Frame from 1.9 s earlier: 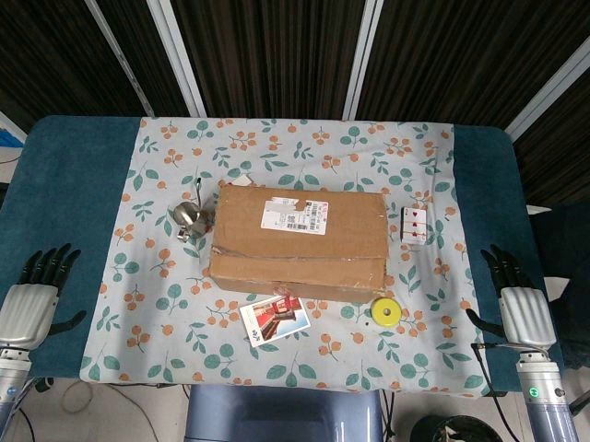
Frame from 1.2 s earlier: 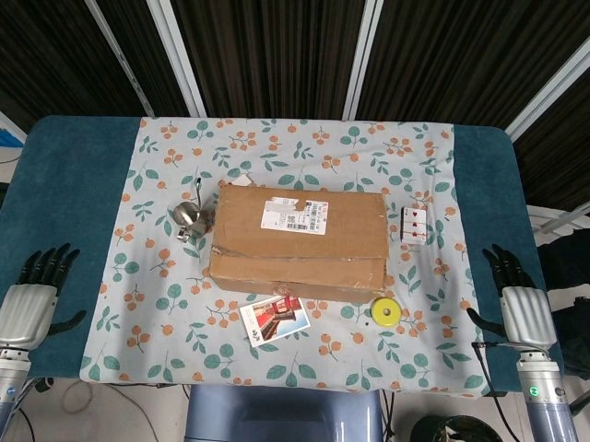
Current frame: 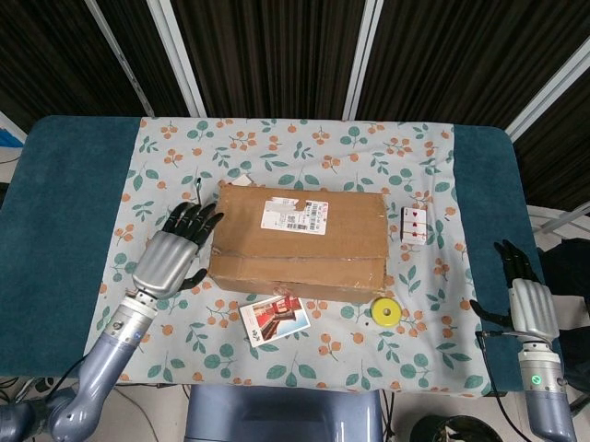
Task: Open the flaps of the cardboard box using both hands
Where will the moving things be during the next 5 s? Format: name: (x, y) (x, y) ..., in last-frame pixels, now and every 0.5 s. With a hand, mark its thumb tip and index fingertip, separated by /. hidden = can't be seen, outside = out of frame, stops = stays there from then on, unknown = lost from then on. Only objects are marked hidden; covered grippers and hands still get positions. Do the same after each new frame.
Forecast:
left robot hand: (206, 271)/(222, 215) (236, 259)/(257, 207) (248, 230)/(270, 175) (253, 185)/(274, 132) (253, 151)/(271, 99) (246, 159)/(262, 96) (171, 222)/(174, 158) (109, 272)/(100, 210) (96, 286)/(82, 226) stops
right robot hand: (471, 301)/(495, 243) (473, 299)/(498, 242) (471, 299)/(496, 243) (471, 299)/(497, 243) (472, 299)/(499, 243) (474, 299)/(500, 244) (465, 284)/(484, 231) (433, 239)/(431, 193) (382, 193)/(358, 174) (348, 202)/(329, 193) (349, 204)/(334, 197)

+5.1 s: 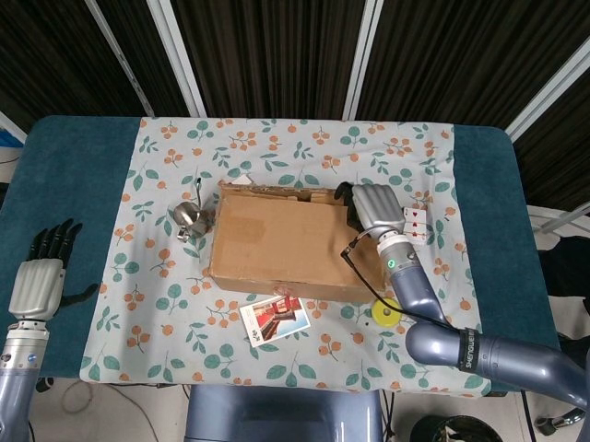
cardboard box: (299, 243) (299, 245) (297, 245) (297, 247) (285, 251) (279, 252) (280, 254) (281, 271) stops
left robot hand: (97, 285)/(81, 224) (96, 285)/(79, 223) (97, 285)/(80, 223) (96, 284)/(79, 222) (94, 282)/(77, 221) (94, 282)/(77, 221) (94, 282)/(77, 221) (94, 282)/(78, 221) (96, 283)/(83, 222) (108, 277)/(106, 219) (161, 242)/(184, 203)
right robot hand: (349, 204)/(336, 198) (349, 205)/(336, 201) (335, 197)/(319, 192) (323, 206)/(305, 204) (300, 222)/(279, 215) (285, 238)/(264, 237) (272, 265)/(251, 264) (283, 268)/(265, 263) (358, 254)/(355, 200) (478, 267)/(494, 211) (501, 273)/(527, 221)

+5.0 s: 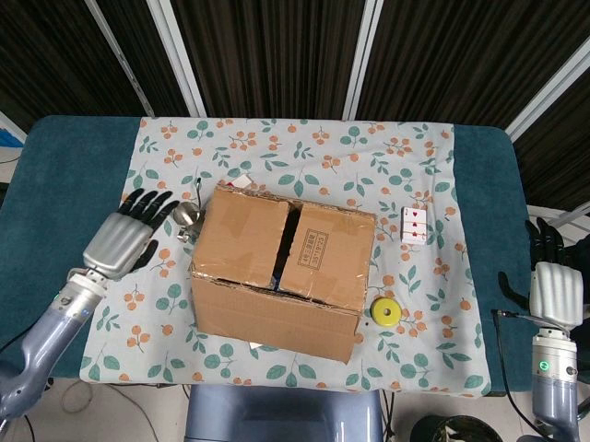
cardboard box: (281, 272) (281, 272) (281, 272) (280, 272) (276, 272) (272, 268) (264, 258) (256, 247) (255, 245) (251, 244) (247, 244)
Pepsi bottle: (274, 282) (274, 282) (274, 282) (272, 283) (269, 285) (265, 282) (261, 273) (258, 262) stops
left robot hand: (156, 241)/(178, 202) (239, 255)/(268, 229) (280, 267)/(309, 252) (279, 269)/(305, 259) (273, 267)/(298, 257) (257, 257)/(283, 242) (227, 245)/(253, 224) (196, 237)/(222, 211) (183, 233)/(210, 207) (163, 230)/(190, 204) (132, 233)/(157, 208)

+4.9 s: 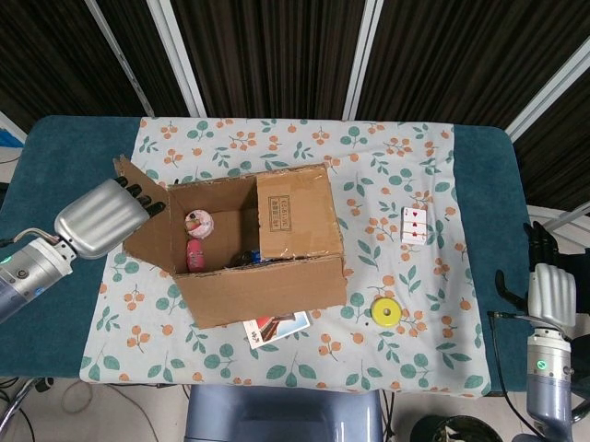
cardboard box: (247, 243) (249, 246) (250, 246) (250, 246) (250, 246) (250, 246) (250, 246) (250, 246) (250, 246) (250, 245) (258, 237)
Pepsi bottle: (259, 260) (259, 260) (259, 260) (259, 260) (259, 260) (259, 260) (259, 260) (259, 260) (259, 260) (260, 259) (270, 249)
round pink toy cake: (199, 224) (199, 224) (199, 224) (199, 224) (199, 224) (199, 224) (199, 224) (199, 224) (199, 224) (199, 224) (209, 217)
pink can: (195, 256) (195, 256) (195, 256) (195, 256) (195, 256) (195, 256) (195, 256) (195, 256) (195, 256) (195, 256) (204, 248)
left robot hand: (138, 231)/(164, 205) (105, 241)/(131, 217) (89, 262)/(99, 212) (76, 278)/(71, 221) (72, 283)/(59, 227) (72, 282)/(57, 226) (72, 282)/(57, 227) (72, 282)/(56, 225) (75, 282)/(59, 226) (77, 283)/(61, 228) (78, 285)/(64, 229)
right robot hand: (499, 271)/(525, 224) (501, 270)/(526, 224) (489, 268)/(509, 220) (446, 245)/(445, 198) (346, 230)/(325, 204) (255, 240)/(238, 227) (231, 258)/(219, 243) (242, 258)/(231, 250) (255, 255)/(247, 249) (260, 252)/(251, 246) (281, 234)/(272, 227)

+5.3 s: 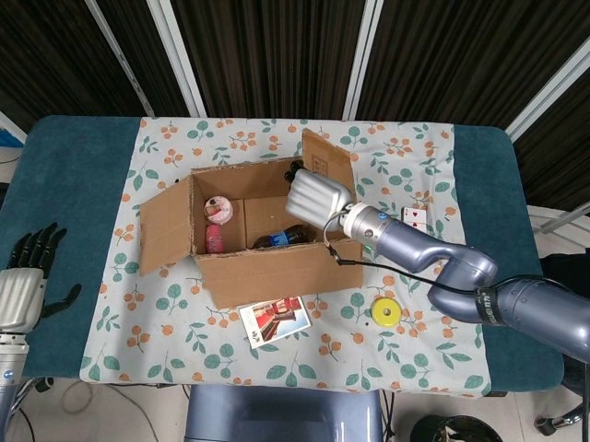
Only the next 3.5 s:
cardboard box: (265, 228) (283, 220) (285, 221) (290, 220) (301, 213) (303, 212) (297, 214) (296, 215)
Pepsi bottle: (280, 239) (287, 220) (287, 214) (290, 216) (301, 227) (302, 227) (299, 220) (296, 213)
round pink toy cake: (218, 210) (238, 202) (239, 203) (242, 203) (248, 195) stops
pink can: (214, 240) (231, 230) (233, 233) (236, 233) (241, 223) stops
right robot hand: (301, 217)/(291, 208) (324, 208)/(316, 186) (345, 205)/(333, 185) (374, 201)/(361, 182) (417, 196)/(402, 171) (436, 194)/(416, 168) (455, 207)/(431, 178) (471, 233)/(449, 183)

